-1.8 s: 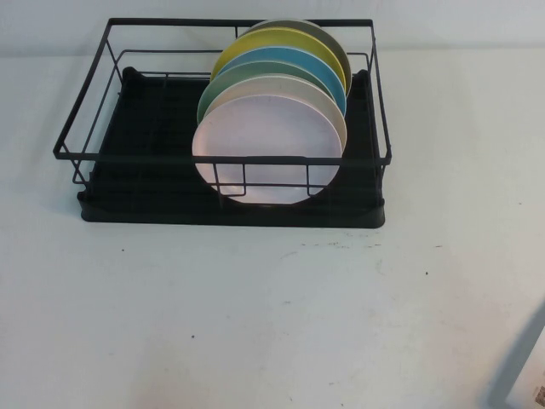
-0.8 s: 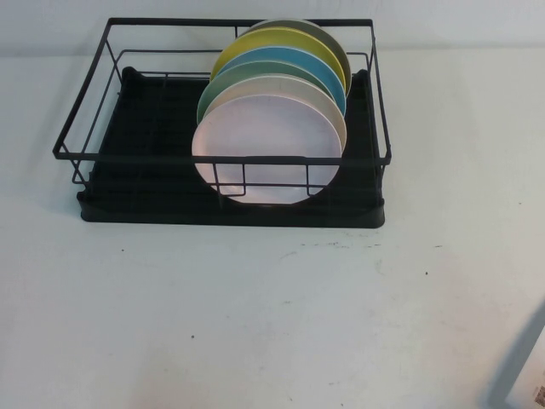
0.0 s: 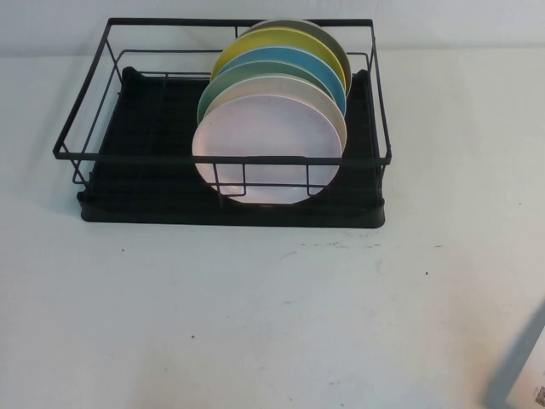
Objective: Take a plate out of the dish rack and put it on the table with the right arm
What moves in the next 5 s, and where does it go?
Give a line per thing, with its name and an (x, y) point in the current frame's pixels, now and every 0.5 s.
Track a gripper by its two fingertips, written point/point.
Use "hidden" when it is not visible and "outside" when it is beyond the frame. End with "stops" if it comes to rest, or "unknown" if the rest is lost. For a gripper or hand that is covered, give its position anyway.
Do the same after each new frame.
pink plate: (267, 149) (267, 149) (267, 149) (267, 149) (267, 149) (267, 149) (267, 149) (269, 151) (267, 121) (261, 69) (269, 96)
robot's right gripper: outside outside outside (422, 154)/(422, 154) (314, 143)/(317, 139) (301, 129)/(314, 105) (300, 132)/(313, 108) (295, 122)/(308, 99) (298, 132)/(305, 118) (300, 96)/(305, 87) (323, 8)/outside

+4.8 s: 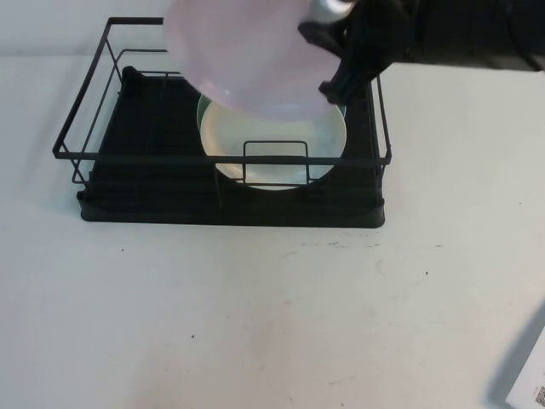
pink plate: (258, 38) (286, 183) (296, 281) (279, 307) (276, 305) (277, 297) (272, 298) stops
robot's right gripper: (308, 28)/(314, 19) (343, 114)/(352, 110) (349, 307)/(357, 306) (330, 310)/(338, 310) (314, 306)/(321, 308) (320, 298)/(336, 300) (321, 297)/(346, 299) (325, 284)/(354, 283) (369, 251)/(372, 250) (458, 296)/(458, 296) (482, 315)/(482, 315)

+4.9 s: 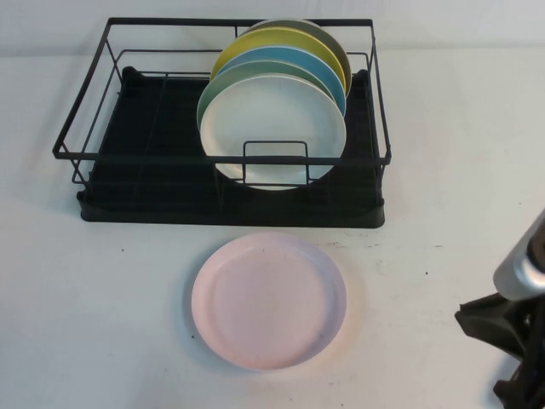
robot's right gripper: (467, 318)/(467, 318) outside outside outside stops

